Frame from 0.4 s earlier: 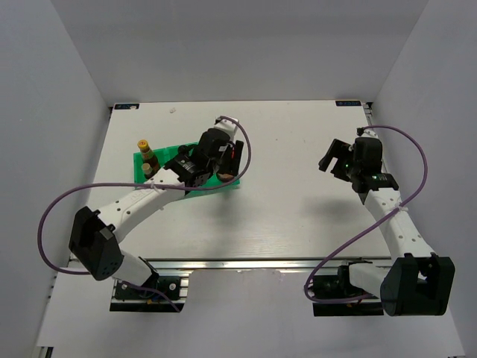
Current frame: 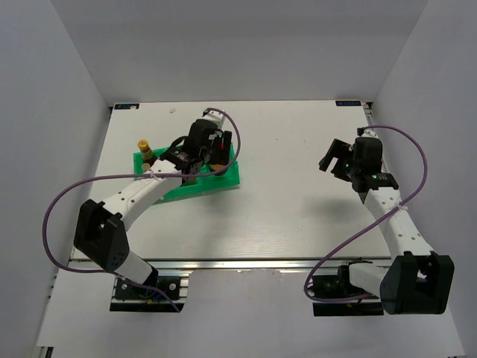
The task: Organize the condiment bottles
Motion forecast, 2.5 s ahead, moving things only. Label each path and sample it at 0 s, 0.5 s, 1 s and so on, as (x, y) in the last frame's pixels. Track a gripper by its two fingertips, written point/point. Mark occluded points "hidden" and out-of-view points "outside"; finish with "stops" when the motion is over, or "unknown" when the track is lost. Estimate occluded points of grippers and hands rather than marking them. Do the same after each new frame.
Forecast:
robot's left gripper: (209, 150)/(228, 154) (210, 153)/(229, 156) (208, 152)/(227, 154) (207, 155)/(227, 157) (205, 144)/(228, 145) (174, 160)/(199, 153)

